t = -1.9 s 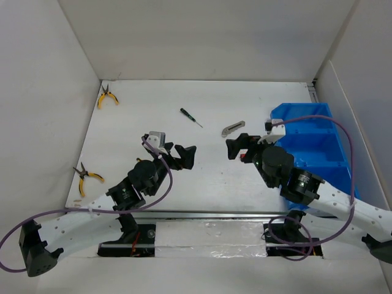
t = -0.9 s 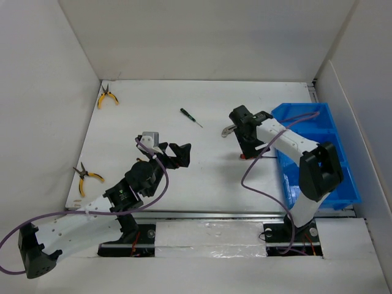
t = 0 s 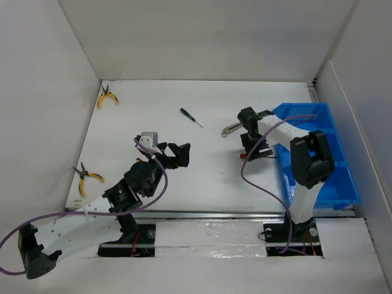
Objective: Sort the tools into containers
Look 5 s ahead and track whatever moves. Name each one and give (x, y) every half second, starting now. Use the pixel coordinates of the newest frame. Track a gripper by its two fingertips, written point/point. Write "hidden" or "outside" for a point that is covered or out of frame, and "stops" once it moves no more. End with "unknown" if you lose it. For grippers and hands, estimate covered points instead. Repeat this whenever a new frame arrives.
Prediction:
red-handled screwdriver: (255, 157) (254, 156) (252, 130) (278, 113) (297, 119) (296, 125) (295, 124) hidden (295, 124) stops
robot's left gripper: (166, 142)/(189, 143) (166, 142)/(188, 143) (165, 142)/(187, 143) (164, 142)/(186, 143) (166, 143)/(188, 144) (167, 144)/(190, 145) (167, 144)/(189, 145) (163, 143)/(185, 143) (152, 143)/(171, 141) (155, 144)/(175, 142) (155, 144)/(174, 142)
robot's right gripper: (246, 147)/(250, 161) (246, 157)/(247, 158) (223, 145)/(226, 149) (281, 105)/(282, 110) (287, 119)/(288, 122) (289, 122)/(291, 128) (287, 104)/(290, 114) (213, 79)/(226, 79) (193, 111)/(203, 103) (189, 118)/(199, 109) (187, 121)/(194, 113)

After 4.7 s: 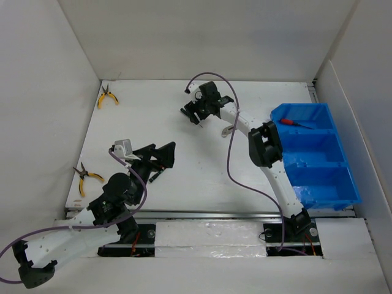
black and green screwdriver: (190, 117) (190, 117) (190, 117) (190, 117) (190, 118) (200, 112) (258, 81) hidden hidden hidden hidden
robot's right gripper: (190, 121)/(199, 113) (182, 123)/(190, 114) (183, 124)/(191, 116) (183, 123)/(191, 114) (189, 124)/(193, 120) (196, 124)/(196, 124) (259, 77)/(259, 77) (294, 104)/(294, 104) (303, 119)/(303, 119) (299, 124)/(299, 124) (297, 112)/(299, 118)

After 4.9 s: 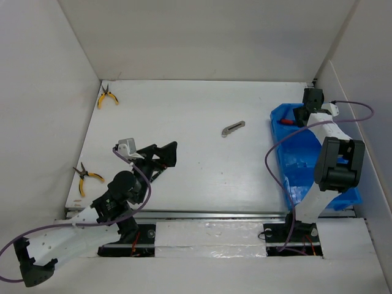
black and green screwdriver: (160, 172) hidden (160, 172) (160, 172) (160, 172) (160, 172) (160, 172) (164, 167) (181, 141) (214, 136) hidden
robot's left gripper: (156, 144)/(176, 142) (162, 142)/(183, 134) (181, 134)/(202, 139) (161, 146)/(177, 158) (161, 156)/(173, 167) (161, 163)/(172, 173) (166, 168)/(168, 169) (168, 162)/(169, 163) (185, 135)/(186, 135) (218, 131)/(219, 132) (229, 140)/(231, 141)
robot's right gripper: (298, 114)/(300, 120) (284, 92)/(288, 98) (245, 120)/(251, 123) (253, 118)/(259, 120) (257, 118)/(263, 121) (258, 118)/(263, 121) (258, 119)/(264, 122) (258, 119)/(263, 121) (240, 128)/(245, 126) (221, 144)/(227, 137) (215, 148)/(221, 142)

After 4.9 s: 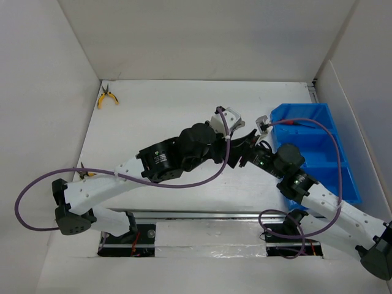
black and green screwdriver: hidden (231, 134) (267, 113) (297, 105) (300, 113) (292, 117) hidden hidden hidden hidden hidden
robot's left gripper: (229, 140)/(230, 141) (220, 129)/(238, 141) (202, 124)/(229, 133) (189, 144)/(214, 152) (187, 148)/(211, 155) (186, 150)/(211, 156) (182, 149)/(207, 155) (181, 149)/(205, 154) (179, 148)/(204, 153) stops
robot's right gripper: (215, 149)/(221, 143) (219, 144)/(221, 143) (263, 102)/(265, 103) (295, 101)/(296, 103) (296, 111)/(297, 113) (295, 110)/(297, 116) (256, 92)/(261, 98) (226, 101)/(235, 112) (229, 107)/(238, 118) (227, 123)/(236, 132) (227, 125)/(235, 135)

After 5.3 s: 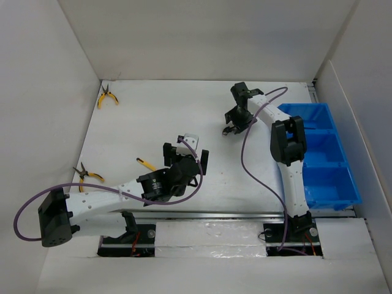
silver utility knife: (233, 129) (233, 129) (235, 127) (250, 127) (285, 131) (300, 149) (300, 153) (298, 158) stops
robot's left gripper: (178, 150)/(202, 155) (177, 150)/(201, 155) (175, 149)/(200, 153) (175, 150)/(200, 154) (174, 150)/(199, 154) (174, 150)/(199, 154) (176, 149)/(201, 152) (174, 145)/(198, 145) (150, 146)/(166, 131) (143, 165)/(154, 147) (142, 174)/(151, 158)
robot's right gripper: (229, 124)/(236, 133) (228, 124)/(235, 132) (230, 130)/(231, 131) (243, 133)/(246, 137) (292, 136)/(295, 141) (299, 148)/(301, 153) (300, 145)/(303, 153) (305, 137)/(308, 146) (293, 133)/(299, 137) (283, 136)/(289, 139) (284, 135)/(290, 139)

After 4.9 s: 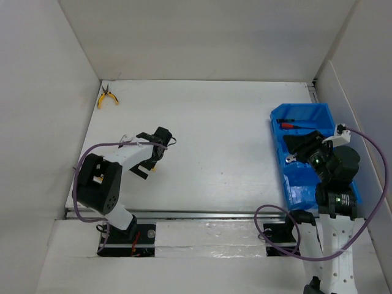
yellow utility knife: (146, 164) (146, 164) (149, 161) (165, 149) (191, 143) (217, 156) (219, 156) (219, 157) (247, 142) (303, 139) (308, 155)
robot's left gripper: (141, 174)/(151, 157) (142, 173)/(148, 160) (144, 163)/(144, 162) (164, 147)/(165, 145) (193, 141)/(194, 142) (218, 153)/(219, 154) (220, 153)/(221, 154) (220, 154)/(221, 155) (209, 150)/(226, 158) (192, 146)/(210, 150) (185, 147)/(204, 149)
robot's right gripper: (283, 135)/(289, 139) (285, 135)/(291, 139) (285, 135)/(291, 138) (273, 138)/(281, 138) (253, 148)/(259, 143) (221, 152)/(230, 148) (225, 142)/(235, 142) (217, 146)/(221, 146) (220, 139)/(221, 139) (323, 126)/(324, 127) (313, 148)/(313, 149)

